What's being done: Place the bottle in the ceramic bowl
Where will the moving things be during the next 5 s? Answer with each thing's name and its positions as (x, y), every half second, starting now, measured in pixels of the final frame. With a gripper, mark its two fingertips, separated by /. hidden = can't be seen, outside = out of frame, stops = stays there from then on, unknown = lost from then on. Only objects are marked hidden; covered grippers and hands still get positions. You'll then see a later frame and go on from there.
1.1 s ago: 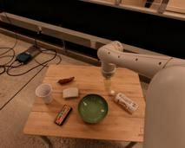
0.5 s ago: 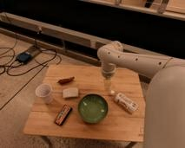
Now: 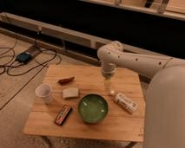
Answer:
white labeled plastic bottle: (125, 102) (125, 102) (125, 102) (125, 102) (125, 102) (125, 102) (125, 102) (125, 101) (123, 99) (114, 93) (102, 94)
robot's right gripper: (106, 92)/(104, 76) (106, 92)/(104, 76) (106, 92)/(104, 76) (114, 98)/(114, 82) (117, 106)/(119, 90) (121, 110)/(125, 95) (122, 110)/(127, 96) (123, 108)/(125, 100) (122, 101)/(122, 100) (112, 95)/(112, 94) (100, 97)/(100, 96)

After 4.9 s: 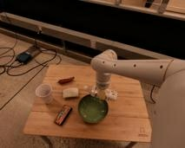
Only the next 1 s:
white labeled plastic bottle: (103, 93) (97, 98) (96, 100)
robot's right gripper: (101, 95)/(101, 94) (94, 102)/(94, 98) (94, 109)/(94, 95)

